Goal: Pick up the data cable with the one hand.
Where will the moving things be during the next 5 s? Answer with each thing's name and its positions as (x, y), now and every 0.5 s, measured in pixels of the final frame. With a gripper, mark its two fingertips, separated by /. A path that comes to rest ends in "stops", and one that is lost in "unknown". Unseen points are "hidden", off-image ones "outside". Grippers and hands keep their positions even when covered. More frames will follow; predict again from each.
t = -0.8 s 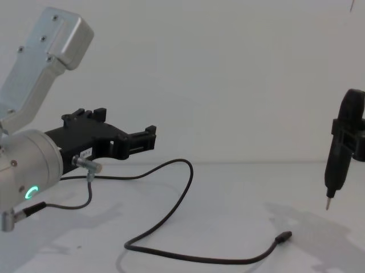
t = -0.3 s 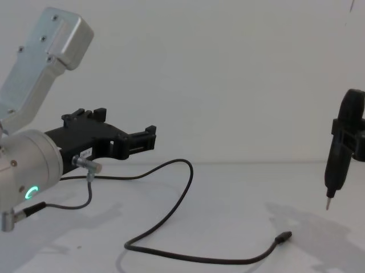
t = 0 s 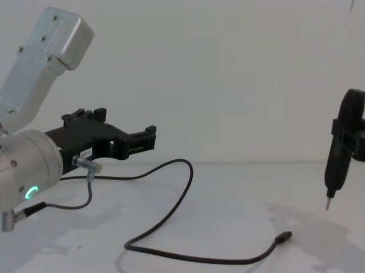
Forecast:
black data cable: (173, 212) (173, 212) (173, 212) (173, 212) (173, 212) (173, 212) (173, 212) (173, 212) (173, 212) (172, 210) (173, 202)
black test pen: (343, 144) (343, 144) (343, 144) (343, 144) (343, 144) (343, 144) (343, 144) (343, 144) (343, 144) (343, 144) (346, 122)
left gripper: (152, 135)/(102, 114) (152, 135)/(102, 114) (164, 136)/(115, 113) (171, 163)/(132, 132) (179, 190)/(149, 152) (186, 218)/(166, 173) (199, 246)/(178, 199) (210, 271)/(188, 223) (210, 268)/(196, 237) (201, 259)/(200, 245) (218, 236)/(217, 222)
right gripper: (334, 127)/(348, 125) (334, 127)/(348, 125) (334, 127)/(348, 125) (334, 127)/(348, 125) (334, 127)/(348, 125) (334, 127)/(348, 125) (334, 127)/(348, 125) (334, 127)/(348, 125) (334, 127)/(348, 125) (334, 127)/(348, 125) (339, 103)/(352, 101)

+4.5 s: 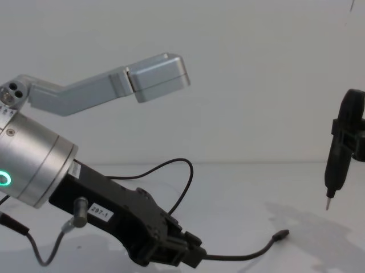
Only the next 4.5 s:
black data cable: (172, 210) (173, 202) (175, 194) (177, 185) (180, 184) (182, 182) (185, 180) stops
black test pen: (343, 144) (346, 122) (349, 99) (352, 76) (355, 77) (358, 77) (360, 78) (358, 76) stops
left gripper: (201, 259)/(200, 245) (218, 236)/(217, 222) (235, 213)/(234, 200) (252, 189)/(251, 178) (256, 187)/(255, 175) (260, 184)/(259, 172) (263, 181)/(263, 169) stops
right gripper: (334, 127)/(348, 125) (339, 103)/(352, 101) (343, 79)/(356, 78) (348, 55)/(360, 55) (351, 54)/(361, 55) (355, 53)/(363, 56) (359, 53)/(364, 56) (358, 49)/(364, 52) stops

